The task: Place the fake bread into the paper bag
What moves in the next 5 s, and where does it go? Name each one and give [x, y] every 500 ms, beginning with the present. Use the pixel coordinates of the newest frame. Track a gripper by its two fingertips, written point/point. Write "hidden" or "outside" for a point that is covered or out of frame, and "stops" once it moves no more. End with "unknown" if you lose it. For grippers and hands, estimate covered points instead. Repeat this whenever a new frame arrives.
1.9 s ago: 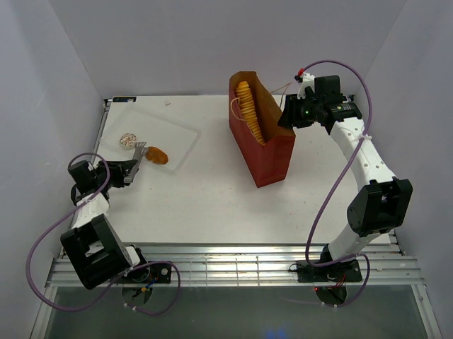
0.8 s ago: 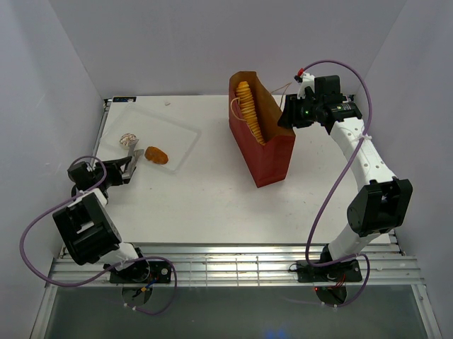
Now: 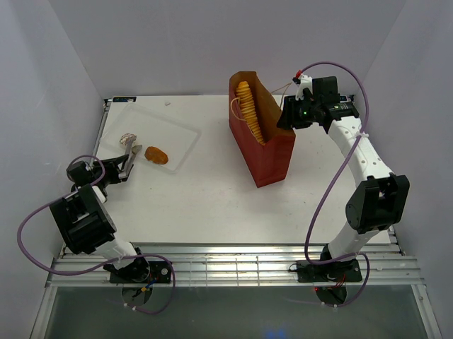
white donut with chocolate drizzle: [128, 141] [128, 140] [126, 134] [174, 88] [226, 79] [266, 99] [265, 124] [263, 138] [264, 138] stops
metal tongs: [129, 160] [127, 160] [126, 154] [161, 123] [202, 120] [235, 134] [236, 136] [229, 121] [166, 115] [149, 148] [147, 157]
robot's left gripper: [131, 164]/[127, 155] [130, 162]/[127, 156] [128, 157]/[126, 152] [155, 128]/[154, 123] [202, 125]/[203, 122] [233, 145]/[234, 142] [232, 146]/[234, 141] [225, 133]/[229, 129] [161, 118]/[168, 113] [143, 162]/[152, 156] [144, 167]/[153, 162]

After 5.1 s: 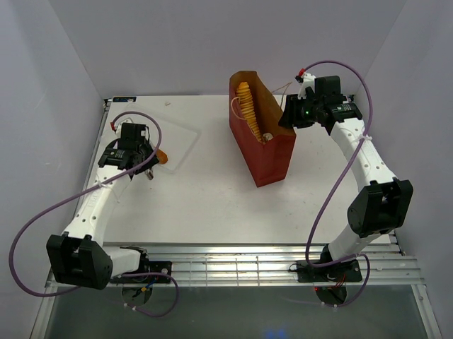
orange-brown flat bread: [156, 155] [156, 155] [156, 152] [154, 147] [155, 137] [178, 92] [246, 78] [262, 86] [273, 93] hidden hidden
metal tongs: [147, 157] [149, 155] [151, 157] [151, 155] [150, 148] [163, 118] [213, 113] [230, 115] [229, 111] [218, 103] [194, 117]
robot's left gripper: [145, 165]/[154, 160] [146, 164]/[155, 159] [148, 164]/[157, 159] [151, 161]/[153, 159] [149, 154]/[152, 153] [163, 119]/[165, 117] [215, 120]/[216, 119] [232, 123]/[234, 122] [229, 121]/[235, 118] [218, 110]/[224, 108] [192, 129]/[198, 127]

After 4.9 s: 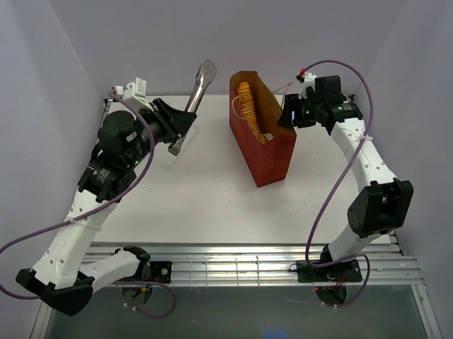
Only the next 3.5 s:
metal tongs: [193, 107] [198, 143] [203, 162] [207, 169] [210, 175] [210, 179] stops
robot's left gripper: [189, 116]/[196, 114] [197, 155]/[203, 153] [201, 168]/[207, 167] [205, 174]/[211, 174] [205, 182]/[214, 181] [198, 185]/[219, 183] [200, 172]/[221, 168] [196, 161]/[210, 155]
robot's right gripper: [279, 123]/[293, 121] [281, 117]/[302, 115] [283, 126]/[304, 121] [281, 140]/[299, 134] [279, 144]/[296, 138] [279, 145]/[296, 139] [279, 152]/[297, 147] [283, 168]/[302, 166]

